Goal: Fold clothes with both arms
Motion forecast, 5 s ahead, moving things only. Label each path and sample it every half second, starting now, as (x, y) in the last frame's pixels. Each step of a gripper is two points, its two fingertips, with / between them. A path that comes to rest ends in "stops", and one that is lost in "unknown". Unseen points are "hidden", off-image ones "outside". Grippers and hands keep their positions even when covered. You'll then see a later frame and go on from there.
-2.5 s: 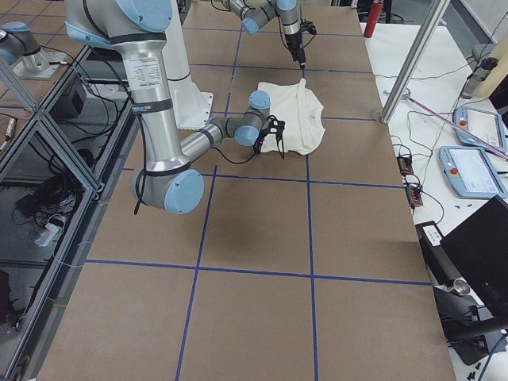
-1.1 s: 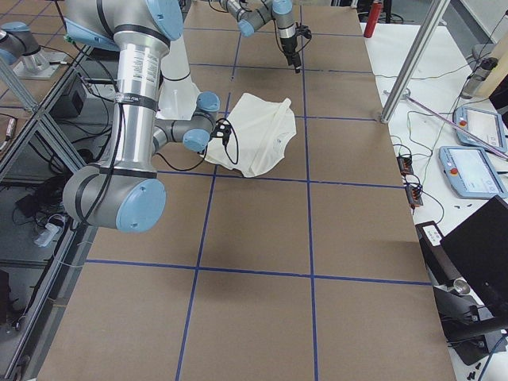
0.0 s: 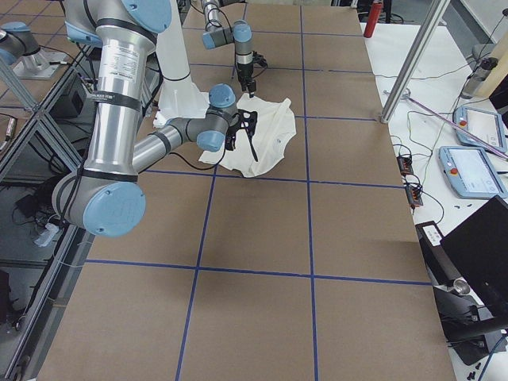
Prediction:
cream white shirt: (253, 137) (253, 137) (253, 137) (262, 131) (273, 124) (285, 117) stops
robot's left gripper: (244, 92)/(251, 98) (243, 94)/(248, 99) (245, 96)/(245, 96) (269, 86)/(269, 86) (309, 86)/(310, 86) (326, 93)/(326, 94) (327, 95)/(327, 95) (324, 89)/(329, 92) (306, 67)/(312, 73) (290, 48)/(295, 54) (287, 44)/(291, 50)
robot's right gripper: (237, 128)/(233, 148) (238, 128)/(234, 148) (238, 128)/(235, 148) (239, 128)/(235, 148) (241, 127)/(237, 146) (242, 128)/(239, 147) (243, 126)/(239, 146) (246, 119)/(243, 139) (250, 118)/(248, 136) (247, 108)/(248, 123) (243, 112)/(246, 123)

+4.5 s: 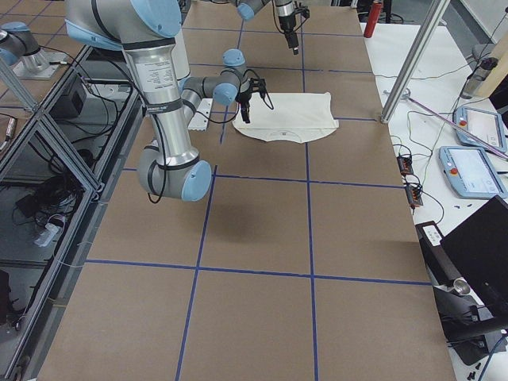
robot's left gripper: (290, 48)/(295, 54) (287, 44)/(291, 50) (286, 44)/(290, 50) (286, 44)/(290, 50) (284, 46)/(288, 52) (283, 47)/(286, 54) (281, 48)/(285, 55) (275, 54)/(279, 61) (244, 80)/(250, 86) (233, 88)/(238, 95) (239, 88)/(243, 93)
robot's right gripper: (247, 108)/(248, 123) (243, 112)/(246, 123) (240, 118)/(243, 129) (238, 122)/(242, 132) (243, 123)/(247, 133) (250, 131)/(253, 140) (255, 127)/(259, 138) (259, 118)/(263, 129) (256, 107)/(259, 119) stops

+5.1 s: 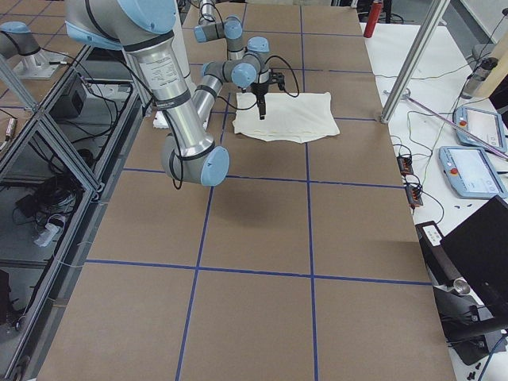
robot's right gripper: (259, 107)/(262, 119) (259, 108)/(262, 120) (259, 108)/(262, 121) (259, 107)/(262, 120) (259, 107)/(262, 120) (259, 108)/(262, 120) (253, 108)/(252, 121) (250, 114)/(243, 128) (247, 123)/(239, 135) stops

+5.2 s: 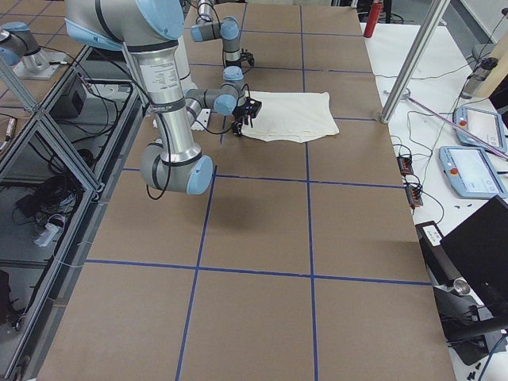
cream white shirt: (285, 116) (285, 116) (285, 115) (284, 114) (277, 113) (266, 112) (269, 112) (277, 112) (284, 112) stops
robot's left gripper: (236, 92)/(236, 93) (236, 93)/(236, 93) (236, 93)/(236, 93) (236, 91)/(236, 91) (223, 82)/(223, 82) (212, 77)/(212, 77) (227, 73)/(227, 73) (259, 69)/(260, 69) (289, 80)/(289, 80) (306, 79)/(308, 82) (297, 62)/(301, 67)
robot's right gripper: (246, 125)/(240, 136) (245, 126)/(240, 135) (244, 129)/(243, 130) (243, 125)/(243, 126) (233, 123)/(233, 124) (222, 118)/(222, 118) (242, 111)/(242, 112) (272, 109)/(271, 110) (293, 115)/(292, 115) (308, 115)/(303, 123) (318, 108)/(310, 122)

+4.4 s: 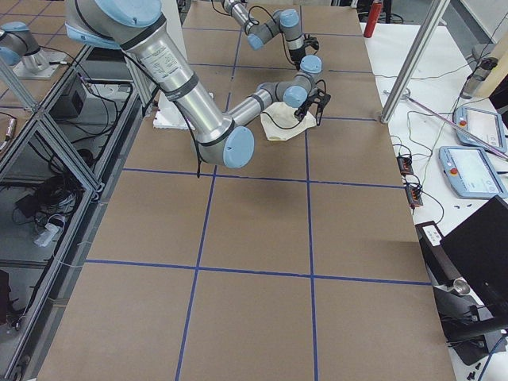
robot's left gripper: (303, 81)/(304, 82) (302, 67)/(306, 73) (284, 69)/(290, 70) (284, 81)/(291, 79) (276, 89)/(282, 87) (270, 93)/(275, 92) (258, 99)/(262, 99) (247, 100)/(250, 99) (244, 86)/(245, 86) (277, 48)/(276, 53) (309, 5)/(304, 13)
robot's right gripper: (303, 116)/(300, 121) (317, 110)/(308, 123) (326, 110)/(319, 125) (332, 114)/(326, 130) (332, 117)/(327, 133) (332, 119)/(327, 135) (332, 120)/(327, 136) (332, 120)/(327, 136) (332, 118)/(327, 134) (333, 124)/(332, 142) (334, 170)/(340, 191)

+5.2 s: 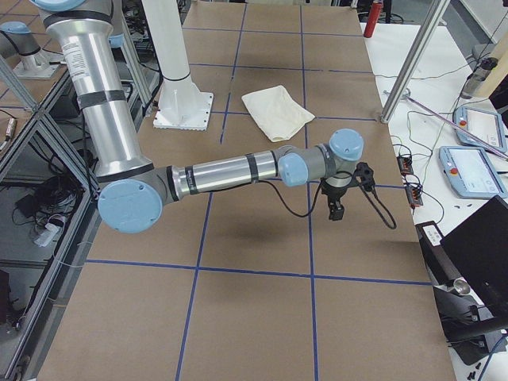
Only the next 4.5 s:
robot's left gripper: outside/(306, 3) outside outside outside stops
robot's right gripper: (325, 194)/(332, 217) (300, 228)/(306, 254) (291, 229)/(295, 255) (288, 223)/(289, 250) (282, 228)/(282, 255) (273, 238)/(274, 267) stops

